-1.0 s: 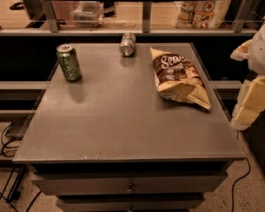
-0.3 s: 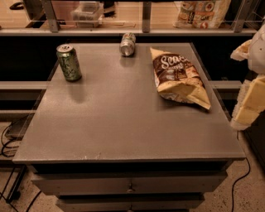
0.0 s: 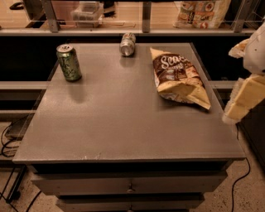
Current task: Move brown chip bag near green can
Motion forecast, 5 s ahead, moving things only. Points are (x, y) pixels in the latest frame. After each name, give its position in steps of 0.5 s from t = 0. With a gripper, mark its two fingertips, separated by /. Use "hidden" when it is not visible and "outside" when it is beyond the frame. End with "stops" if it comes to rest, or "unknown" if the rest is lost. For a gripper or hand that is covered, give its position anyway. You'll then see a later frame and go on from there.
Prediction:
brown chip bag: (179, 79) (179, 79) (179, 79) (179, 79) (179, 79) (178, 78) (172, 74) (162, 68) (146, 59) (140, 61) (124, 68)
robot gripper: (227, 121)/(230, 53) (221, 111)/(229, 44) (210, 111)/(224, 50) (196, 110)/(215, 57) (184, 108)/(205, 63) (181, 99)/(191, 78) (174, 85)/(179, 74) (164, 69)/(169, 62) (151, 52)/(156, 46) (144, 54)/(148, 48) (127, 62)/(132, 56)

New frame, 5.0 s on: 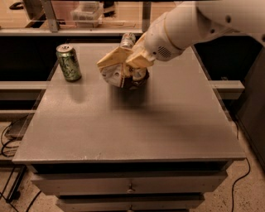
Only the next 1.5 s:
brown chip bag: (124, 68) (105, 72) (97, 74) (95, 76)
robot gripper: (127, 62)/(132, 56) (102, 68)/(107, 62) (89, 75)/(93, 69) (84, 87)/(93, 67)

